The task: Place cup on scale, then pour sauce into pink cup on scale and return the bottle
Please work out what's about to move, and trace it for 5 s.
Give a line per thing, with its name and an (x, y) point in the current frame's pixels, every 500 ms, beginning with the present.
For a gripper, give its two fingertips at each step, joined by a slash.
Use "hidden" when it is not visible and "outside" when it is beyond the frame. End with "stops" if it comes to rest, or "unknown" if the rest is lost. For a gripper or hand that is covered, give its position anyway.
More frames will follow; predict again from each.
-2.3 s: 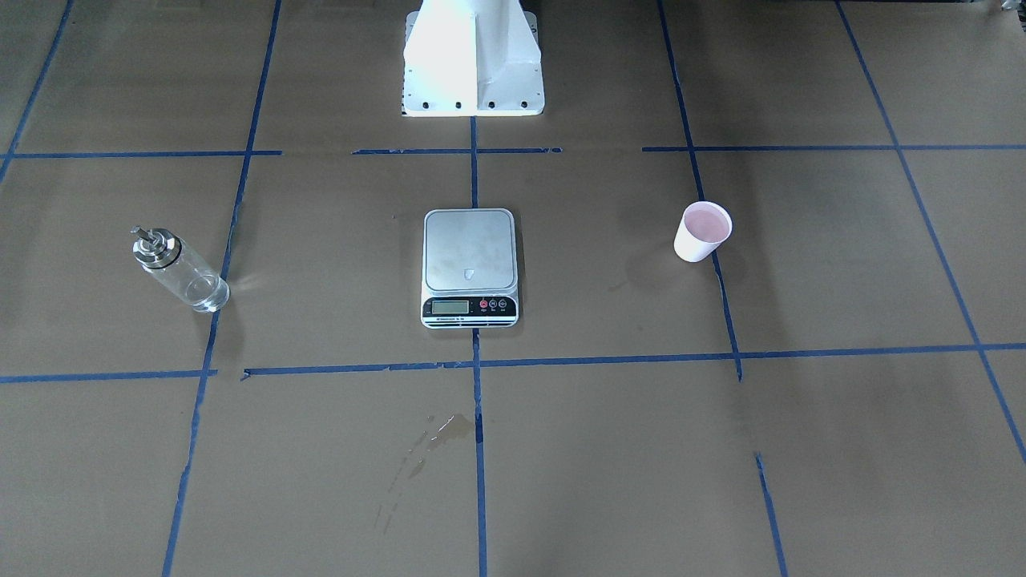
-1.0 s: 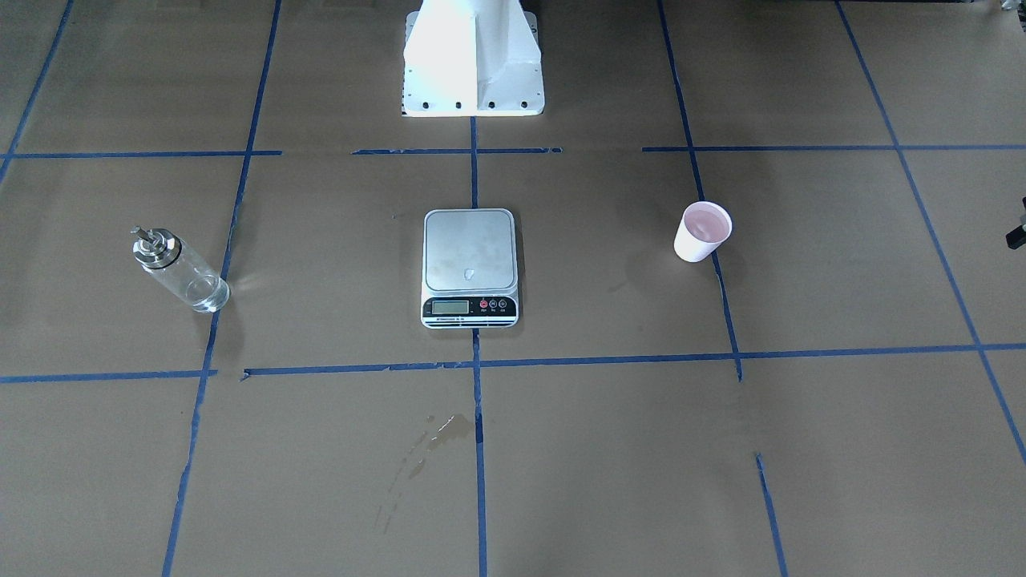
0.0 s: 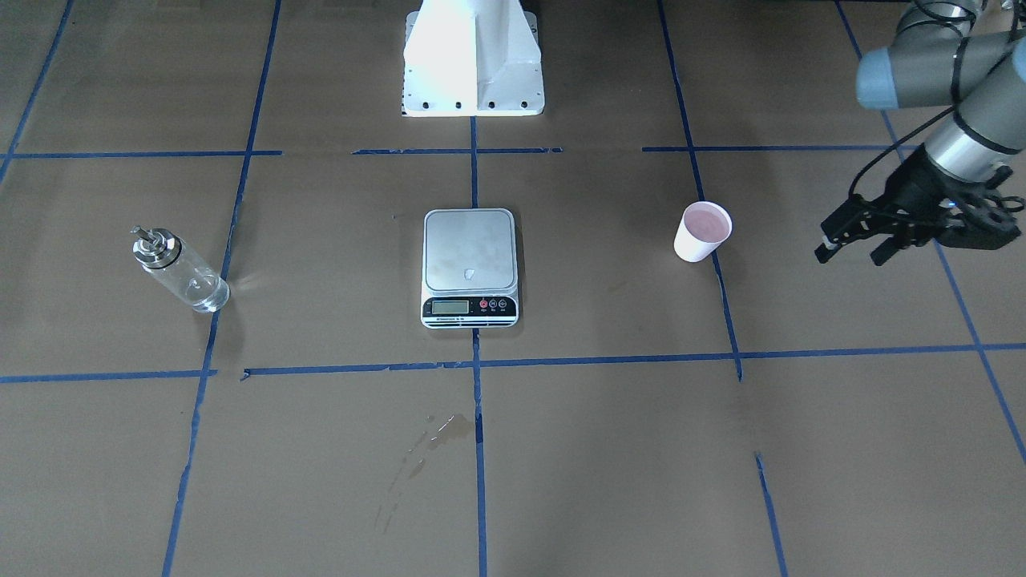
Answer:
pink cup: (701, 232) (701, 232) (701, 232) (701, 232) (701, 232) (699, 230) (677, 228) (641, 228) (591, 230) (534, 233) (477, 237)
robot's left gripper: (853, 259)/(803, 258) (758, 229)/(715, 235) (737, 222)/(694, 227) (750, 219)/(708, 225) (746, 222)/(710, 228) (729, 227)/(712, 230) (714, 220)/(713, 220) (692, 221)/(690, 221) (580, 216)/(578, 217) (509, 224)/(507, 225) (491, 230)/(490, 231)
robot's right gripper: outside outside outside outside outside outside outside (31, 229)/outside (78, 205)/(11, 208) (115, 137)/(45, 143) (138, 121)/(68, 127)

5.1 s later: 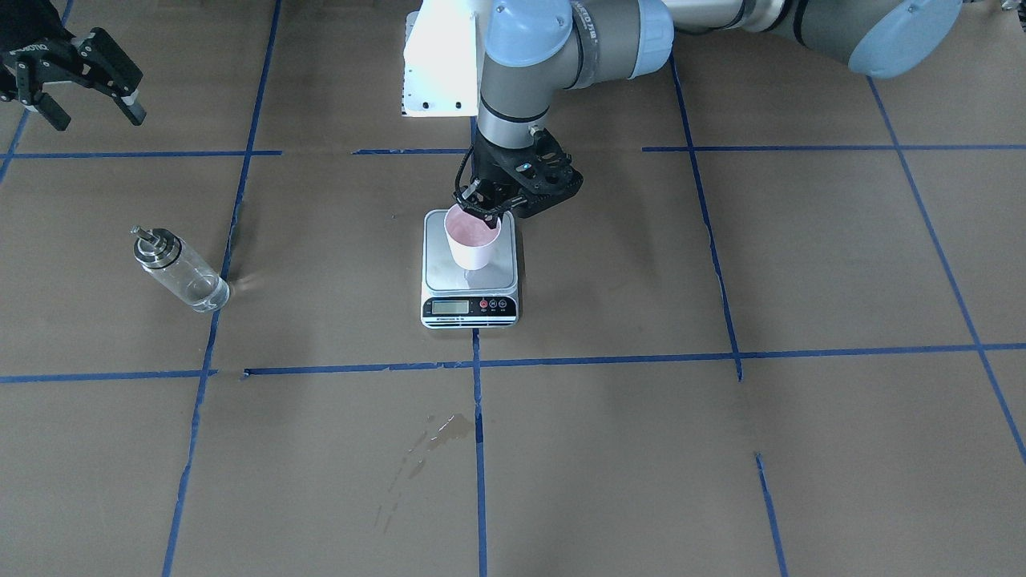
robot's left gripper: (491, 230)/(490, 231) (488, 222)/(486, 223) (488, 221)/(486, 222) (501, 213)/(474, 226) (512, 191)/(460, 212) (530, 179)/(473, 198) (569, 194)/(511, 212) (619, 207)/(559, 224) (699, 211)/(634, 225) (761, 224)/(692, 235) (824, 232)/(751, 240)
robot's right gripper: (140, 120)/(70, 126) (156, 124)/(87, 126) (157, 128)/(90, 131) (166, 131)/(99, 133) (169, 138)/(101, 140) (190, 149)/(123, 150) (229, 185)/(166, 187) (223, 216)/(161, 217) (226, 235)/(163, 235) (222, 263)/(157, 261) (214, 282)/(147, 278)

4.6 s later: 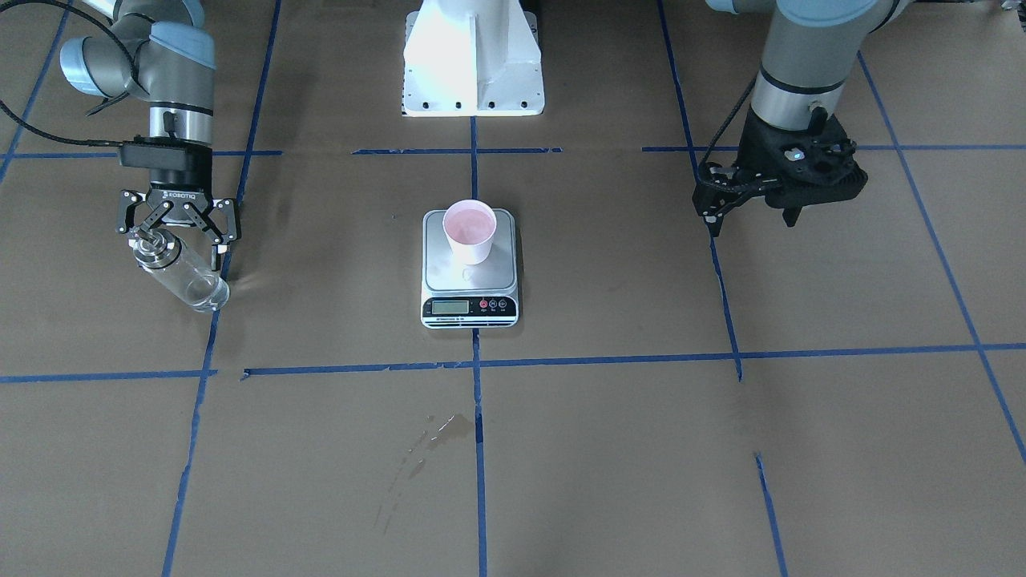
clear glass bottle with metal spout: (183, 271) (183, 269) (184, 267) (184, 264) (213, 253) (241, 243) (279, 225) (318, 207) (339, 207) (357, 208) (359, 215)
robot's left gripper: (782, 226)/(712, 236) (831, 233)/(757, 241) (834, 233)/(759, 242) (878, 233)/(798, 241) (1006, 237)/(915, 227) outside outside outside outside stops
robot's right gripper: (215, 270)/(149, 267) (217, 288)/(151, 284) (211, 299)/(162, 299) (217, 286)/(164, 294) (265, 266)/(211, 277) (277, 264)/(226, 274) (284, 258)/(241, 263) (336, 231)/(307, 226) (346, 228)/(329, 219) (365, 233)/(356, 220) (369, 249)/(365, 236)

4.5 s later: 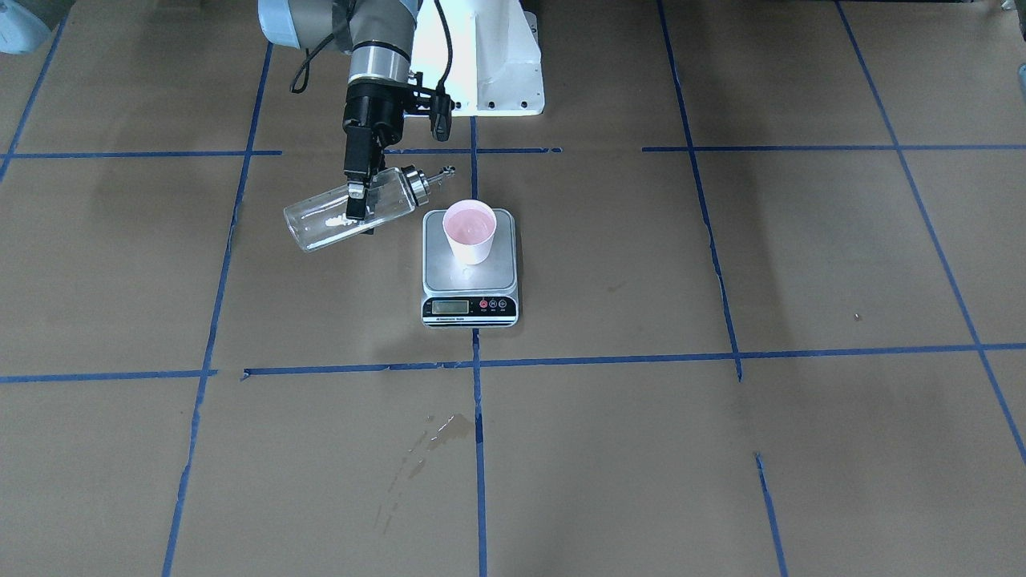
clear glass bottle with metal spout: (357, 208) (359, 215) (361, 221) (362, 226) (361, 227) (360, 228) (358, 230) (346, 227) (330, 223) (314, 218) (286, 225)
robot's right gripper: (365, 233)/(356, 221) (369, 250)/(365, 237) (363, 254)/(370, 238) (361, 252)/(377, 236) (358, 253)/(374, 237) (358, 255)/(367, 239) (363, 257)/(362, 241) (373, 251)/(362, 235) (364, 230)/(335, 216) (345, 235)/(301, 230) (307, 254)/(257, 256)

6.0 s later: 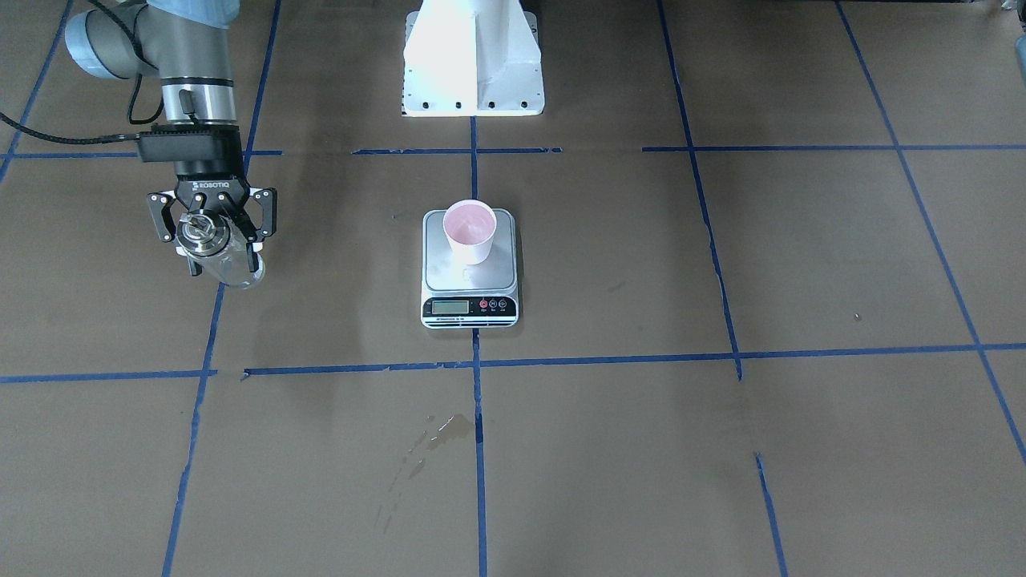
clear glass bottle with metal spout: (221, 250) (209, 263) (197, 277) (184, 290) (191, 289) (198, 288) stops
robot's right gripper: (253, 272)/(203, 275) (225, 296)/(178, 300) (214, 306)/(168, 309) (211, 310)/(165, 312) (220, 307)/(174, 310) (227, 304)/(182, 308) (230, 302)/(179, 307) (235, 295)/(170, 301) (235, 281)/(172, 288) (227, 248)/(165, 258) (226, 188)/(168, 199)

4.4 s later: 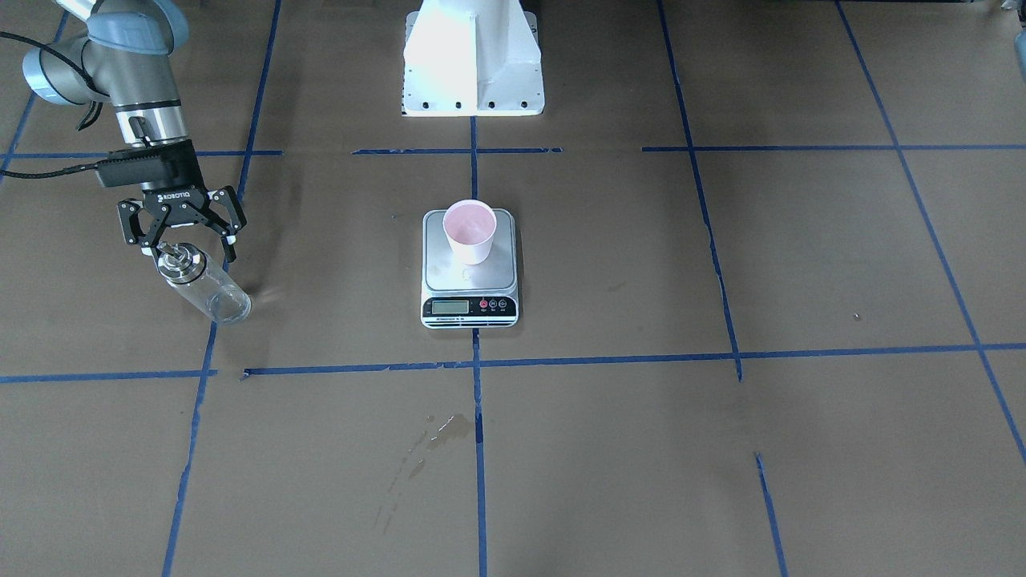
robot's right gripper: (231, 261)/(168, 270) (224, 203)/(164, 214) (212, 153)/(152, 161) (169, 141)/(107, 146) (75, 139)/(6, 150) outside outside outside outside stops

